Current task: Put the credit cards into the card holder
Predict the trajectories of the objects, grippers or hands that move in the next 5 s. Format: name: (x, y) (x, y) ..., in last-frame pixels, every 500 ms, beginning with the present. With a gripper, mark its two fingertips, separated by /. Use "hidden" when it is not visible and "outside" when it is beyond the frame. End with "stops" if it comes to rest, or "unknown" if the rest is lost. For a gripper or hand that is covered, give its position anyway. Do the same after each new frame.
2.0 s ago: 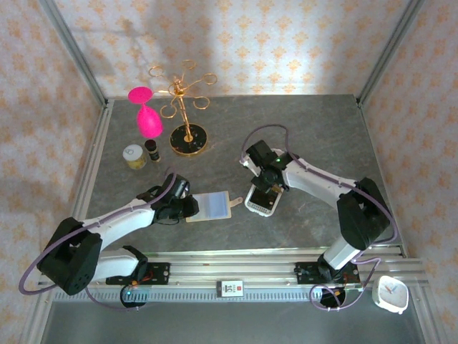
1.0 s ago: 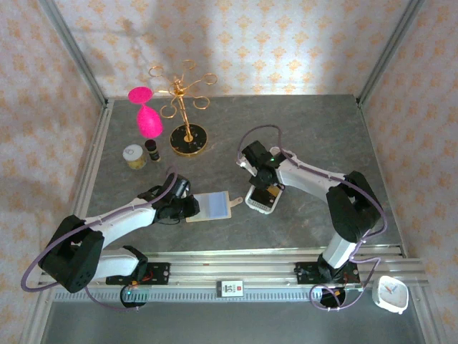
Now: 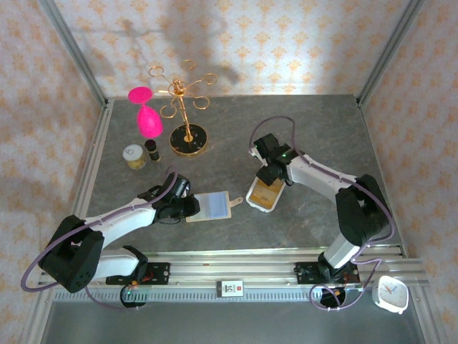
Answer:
gold credit card: hidden hidden hidden hidden hidden hidden hidden hidden hidden (245, 176) (219, 200)
robot's right gripper: (269, 174)/(285, 155) (266, 178)/(281, 159) (268, 177)/(279, 162) (271, 171)/(282, 156) (269, 174)/(283, 155) (272, 174)/(281, 161) (274, 170)/(278, 166) (276, 168)/(276, 168) (272, 164)/(272, 164) (243, 177)/(243, 177) (218, 201)/(218, 201)

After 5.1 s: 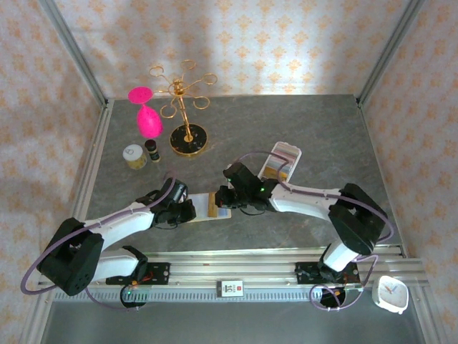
gold credit card: (214, 205) (211, 205) (210, 205) (208, 204) (207, 204) (206, 203) (207, 199) (205, 200) (202, 202) (201, 204) (201, 205)
robot's left gripper: (191, 214)/(193, 214) (190, 214)/(192, 213) (189, 214)/(193, 212) (181, 211)/(191, 208) (178, 210)/(189, 206) (179, 210)/(184, 209) (180, 210)/(182, 210) (180, 210)/(182, 210) (181, 210)/(182, 210) (180, 210)/(185, 208) (179, 209)/(188, 205)
robot's right gripper: (216, 201)/(217, 201) (214, 201)/(214, 201) (213, 201)/(213, 201) (212, 200)/(212, 200) (211, 201)/(211, 201) (210, 200)/(210, 200) (211, 196)/(212, 196) (208, 193)/(208, 193) (206, 198)/(206, 198) (206, 202)/(206, 202) (206, 202)/(206, 202)

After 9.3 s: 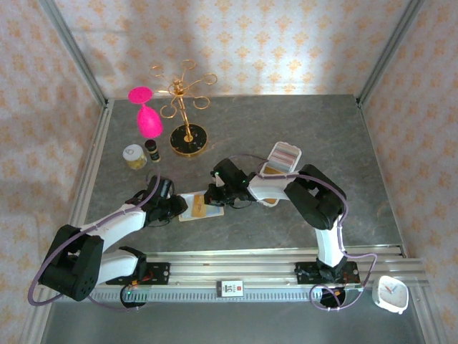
gold credit card: (198, 206) (197, 206) (196, 206) (194, 206) (191, 206) stops
robot's right gripper: (206, 203)/(206, 203) (203, 202)/(203, 202) (200, 202)/(201, 202) (205, 201)/(206, 201) (199, 203)/(199, 203) (196, 203)/(196, 203) (202, 196)/(208, 197) (202, 201)/(209, 202) (202, 202)/(209, 204) (205, 203)/(205, 204) (196, 201)/(197, 201)

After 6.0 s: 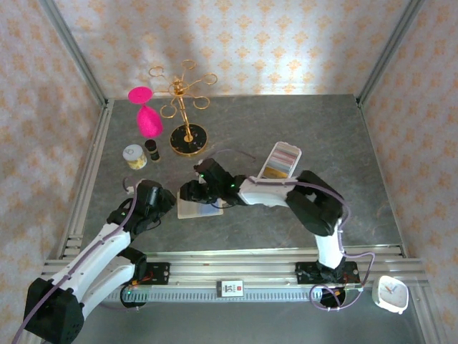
gold credit card: (276, 174) (276, 174) (276, 174) (276, 174) (276, 174) (275, 174) (274, 175) (274, 174) hidden (273, 158) (256, 171)
robot's left gripper: (159, 206)/(169, 197) (169, 201)/(179, 194) (175, 190)/(185, 183) (175, 191)/(185, 184) (176, 193)/(186, 186) (177, 195)/(187, 188) (179, 194)/(188, 187) (180, 195)/(189, 188) (180, 195)/(189, 188) (177, 193)/(190, 185) (178, 196)/(194, 188)
robot's right gripper: (181, 195)/(189, 196) (239, 147)/(250, 144) (281, 167)/(296, 151) (274, 172)/(287, 154) (272, 170)/(282, 152) (272, 173)/(280, 155) (272, 171)/(277, 160) (274, 169)/(276, 163) (276, 165)/(277, 163) (273, 162)/(273, 162) (261, 153)/(261, 153)

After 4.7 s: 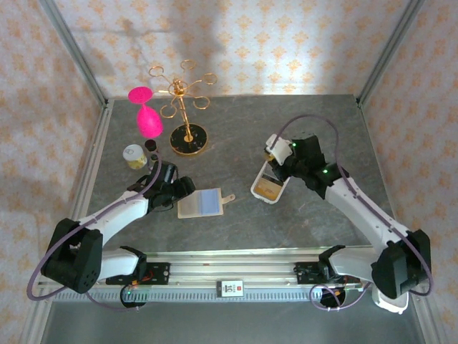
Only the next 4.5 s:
gold credit card: (273, 158) (245, 180) (221, 194) (209, 193) (202, 196) (201, 196) (201, 196) (200, 195) (201, 198) (200, 199)
robot's left gripper: (176, 195)/(191, 187) (184, 202)/(200, 196) (180, 202)/(197, 196) (168, 205)/(184, 198) (170, 206)/(182, 202) (172, 206)/(181, 203) (177, 204)/(184, 202) (178, 204)/(185, 202) stops
robot's right gripper: (271, 159)/(271, 159) (250, 173)/(250, 173) (221, 188)/(221, 188) (209, 188)/(209, 188) (204, 191)/(204, 191) (203, 191)/(203, 191) (202, 190)/(202, 190) (202, 189)/(202, 189) (204, 193)/(204, 193) (202, 196)/(202, 196)

